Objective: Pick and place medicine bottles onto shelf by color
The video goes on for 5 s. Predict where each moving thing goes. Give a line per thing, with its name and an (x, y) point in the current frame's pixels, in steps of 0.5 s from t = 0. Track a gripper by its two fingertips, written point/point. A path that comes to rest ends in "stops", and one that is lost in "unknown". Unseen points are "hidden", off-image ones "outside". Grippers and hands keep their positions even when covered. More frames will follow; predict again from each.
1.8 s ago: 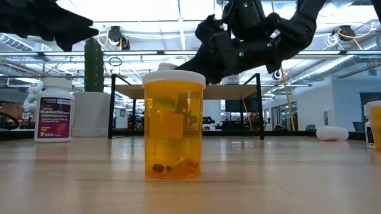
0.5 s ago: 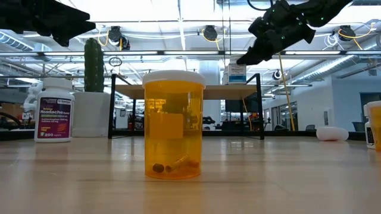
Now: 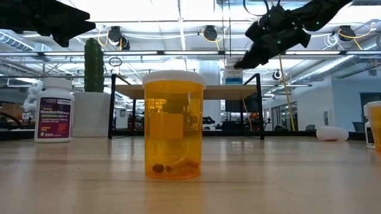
white bottle with purple label: (55, 111) (55, 111) (55, 111) (55, 111) (55, 111) (55, 111) (55, 111) (54, 111) (52, 110) (79, 106) (125, 109)
robot's left gripper: (97, 26)/(91, 17) (96, 27)/(91, 18) (96, 28)/(91, 20) (97, 41)/(95, 35) (103, 47)/(106, 43) (109, 48)/(113, 46) (94, 78)/(101, 71) (72, 87)/(81, 81) (51, 93)/(59, 91) (84, 87)/(91, 81) (134, 94)/(140, 90)
robot's right gripper: (235, 70)/(233, 72) (235, 67)/(233, 69) (238, 60)/(236, 63) (233, 37)/(232, 41) (218, 8)/(212, 19) outside/(188, 4) outside/(182, 13) outside/(182, 9) outside/(182, 13) (188, 11)/(182, 27) (183, 13)/(179, 28)

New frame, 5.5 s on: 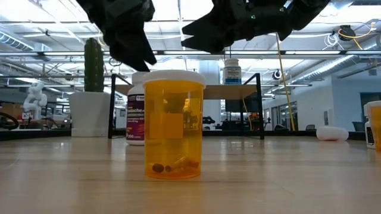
white bottle with purple label: (142, 109) (142, 109) (142, 109) (150, 92) (172, 44) (188, 22) (195, 31) (201, 61) (205, 71) stops
robot's left gripper: (150, 73)/(156, 64) (123, 48)/(135, 43) (98, 86)/(110, 83) (95, 109)/(107, 104) (92, 122)/(103, 114) (92, 123)/(102, 115) (92, 123)/(102, 114) (94, 120)/(106, 113) stops
robot's right gripper: (181, 31)/(181, 44) (135, 63)/(144, 73) (135, 79)/(143, 87) (140, 73)/(145, 79) (174, 0)/(171, 13) outside (195, 19)/(196, 21) (198, 47)/(198, 51) (202, 60)/(202, 64) stops

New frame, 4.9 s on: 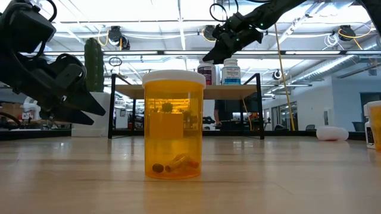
robot's right gripper: (202, 60)/(202, 64) (202, 60)/(202, 64) (202, 59)/(202, 64) (201, 58)/(201, 63) (199, 51)/(199, 57) (200, 41)/(199, 47) (199, 21)/(197, 28) outside outside outside (188, 17)/(185, 24)

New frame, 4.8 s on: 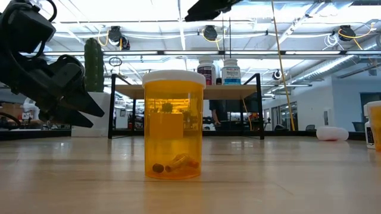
robot's right gripper: (188, 13)/(185, 20) (188, 25)/(186, 29) (195, 41)/(192, 45) (218, 40)/(212, 48) (251, 20)/(249, 28) (237, 15)/(235, 22) (223, 17)/(221, 25) (222, 30)/(222, 37) (214, 44)/(214, 49) (219, 55)/(218, 60) (221, 57)/(219, 60)

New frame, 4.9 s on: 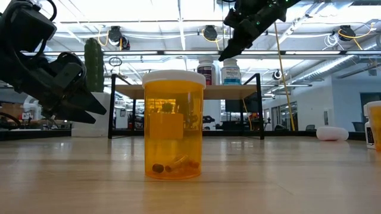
robot's left gripper: (96, 121)/(106, 113) (96, 121)/(106, 113) (96, 121)/(106, 113) (96, 121)/(106, 113) (114, 94)/(120, 85) (129, 70)/(133, 63) (35, 31)/(29, 9) outside outside outside outside
robot's right gripper: (220, 57)/(219, 61) (222, 60)/(221, 62) (227, 60)/(226, 61) (228, 39)/(227, 42) (247, 19)/(242, 25) (248, 28)/(242, 39) (245, 47)/(237, 57) (258, 26)/(244, 37) (248, 21)/(234, 32) stops

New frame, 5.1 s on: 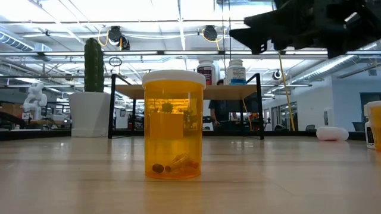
green caffeine bottle: hidden hidden (121, 117) (121, 117) (121, 117) (116, 117) (112, 117) (110, 116) (130, 97) (177, 62) (205, 57)
robot's left gripper: outside (70, 90)/(71, 88) (124, 88)/(128, 84) (121, 78)/(124, 71) (112, 43)/(117, 37) (112, 38)/(117, 33) (113, 37)/(119, 32) (113, 37)/(119, 32) (112, 37)/(117, 32) (111, 43)/(117, 39) (110, 49)/(115, 47)
robot's right gripper: (241, 22)/(228, 35) (204, 39)/(196, 52) (192, 56)/(187, 67) (142, 70)/(140, 78) (119, 80)/(121, 89) (115, 86)/(119, 92) (112, 73)/(108, 80) (111, 84)/(103, 92) (117, 83)/(118, 87) (183, 34)/(192, 34) (200, 51)/(210, 52)

